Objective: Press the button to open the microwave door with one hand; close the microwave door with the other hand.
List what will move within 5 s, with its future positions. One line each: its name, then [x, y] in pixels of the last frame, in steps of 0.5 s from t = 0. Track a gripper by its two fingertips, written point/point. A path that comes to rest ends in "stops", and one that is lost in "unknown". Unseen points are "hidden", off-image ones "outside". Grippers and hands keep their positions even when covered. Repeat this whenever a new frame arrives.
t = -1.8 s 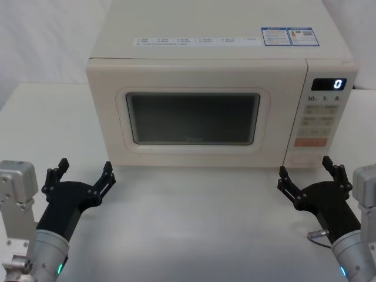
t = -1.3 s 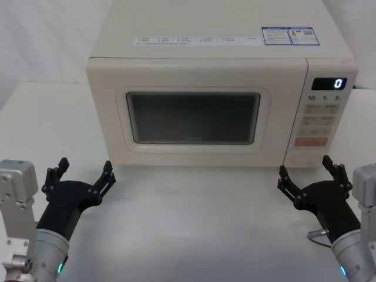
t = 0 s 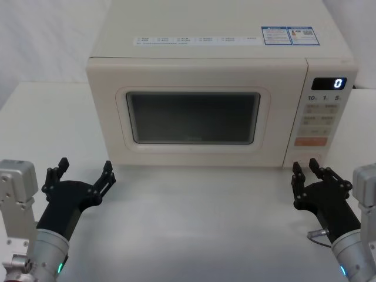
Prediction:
right gripper: [296, 164]/[313, 160] [303, 163]/[308, 161] [304, 163]/[308, 162] [301, 163]/[305, 162] [298, 164]/[302, 163] [298, 165]/[302, 164] [303, 163]/[307, 163] [305, 162]/[308, 161] [304, 160]/[308, 159] [304, 157]/[307, 157] [302, 156]/[306, 156]

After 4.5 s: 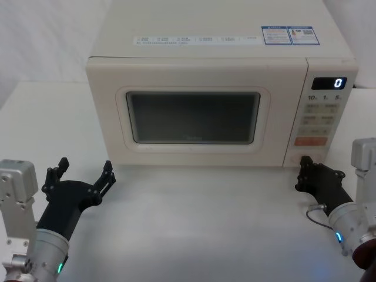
cream microwave door with window: [197, 112] [197, 112] [197, 112] [188, 127] [172, 153] [154, 169] [132, 171] [119, 173] stops
right gripper: [304, 157]/[307, 157] [302, 156]/[306, 156] [301, 155]/[304, 155] [300, 154]/[303, 154] [299, 153]/[303, 153] [299, 154]/[303, 153] [300, 156]/[304, 155] [302, 158]/[306, 158] [310, 158]/[314, 157] [326, 152]/[330, 152] [342, 151]/[346, 150]

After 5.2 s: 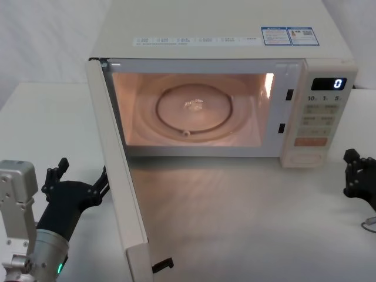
left gripper: [65, 160]/[108, 163] [65, 160]/[108, 163] [65, 159]/[108, 162] [65, 158]/[108, 161] [65, 160]/[108, 163] [65, 160]/[108, 163] [72, 160]/[100, 162] [82, 162]/[89, 163] [84, 163]/[88, 163] [64, 150]/[69, 151] [43, 138]/[49, 139]
right gripper: [348, 152]/[352, 150] [345, 151]/[355, 148] [334, 151]/[361, 144] [327, 153]/[368, 142] stops

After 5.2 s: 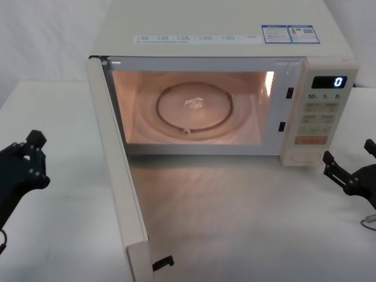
cream microwave door with window: [119, 173] [137, 173] [183, 152] [198, 126] [198, 116] [198, 115] [198, 114] stops
left gripper: [35, 133]/[41, 135] [92, 132]/[96, 135] [154, 120]/[158, 122] [206, 112]/[211, 115] [238, 109]/[242, 112] [238, 93]/[242, 96] [244, 83]/[248, 85] [243, 81]/[247, 84] [242, 80]/[246, 82] [247, 88]/[251, 90] [217, 107]/[222, 108]

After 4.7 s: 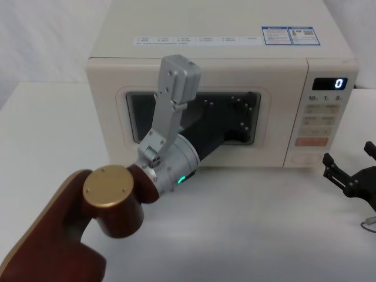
left gripper: [250, 93]/[254, 95] [196, 116]/[200, 117] [141, 138]/[145, 139] [96, 149]/[100, 151] [77, 153]/[81, 154] [79, 157]/[83, 158] [80, 159]/[84, 159] [75, 157]/[90, 158] [68, 156]/[97, 158] [62, 155]/[103, 158] [62, 154]/[103, 158]

